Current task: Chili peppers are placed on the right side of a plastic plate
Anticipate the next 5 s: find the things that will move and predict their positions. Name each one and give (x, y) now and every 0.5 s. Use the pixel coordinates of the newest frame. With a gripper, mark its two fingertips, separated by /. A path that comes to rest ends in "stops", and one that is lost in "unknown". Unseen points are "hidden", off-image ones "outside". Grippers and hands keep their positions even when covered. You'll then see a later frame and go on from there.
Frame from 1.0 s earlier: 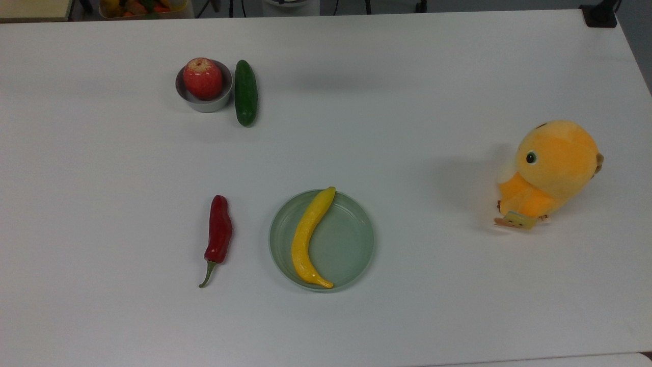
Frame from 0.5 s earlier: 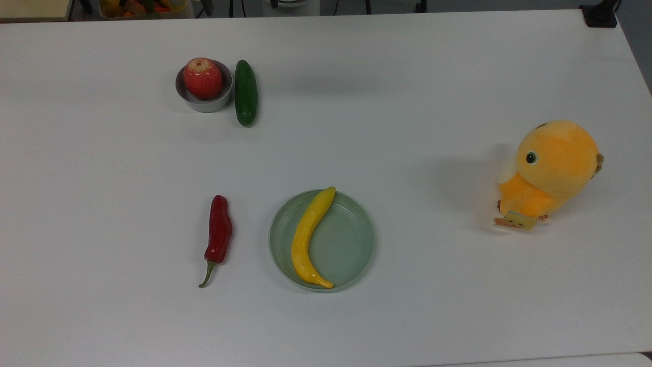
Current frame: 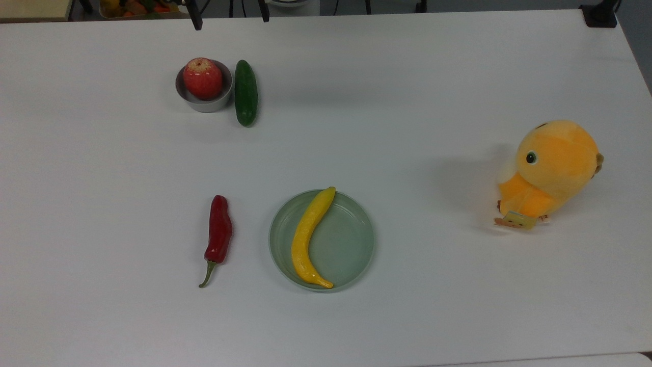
red chili pepper: (218, 236) (218, 236) (218, 236) (218, 236) (218, 236) (218, 236) (212, 237) (209, 238) (198, 236) (175, 226) (173, 197)
gripper: (201, 27)/(262, 19) (183, 61)/(243, 56) (153, 143)/(212, 143) (157, 200)/(211, 203) (172, 221)/(222, 224) (186, 231)/(232, 233) (196, 237)/(227, 238) (201, 239)/(222, 239) (195, 239)/(216, 240) (166, 229)/(188, 231) (161, 195)/(186, 197)

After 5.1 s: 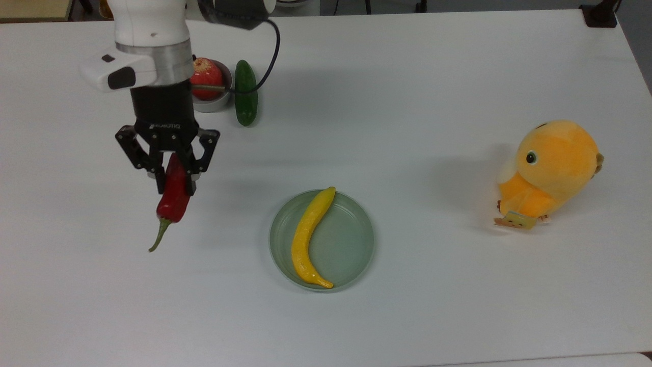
red chili pepper: (174, 192) (225, 183) (249, 193) (254, 210) (254, 224) (255, 231) stops
gripper: (166, 190)/(191, 191) (214, 183)/(239, 182) (241, 193)/(263, 190) (245, 211)/(266, 209) (245, 226)/(266, 223) (247, 232)/(267, 230) (235, 229)/(279, 225) (227, 225)/(277, 222) (200, 138)/(254, 138) (206, 19)/(261, 23) (255, 4)/(311, 3)

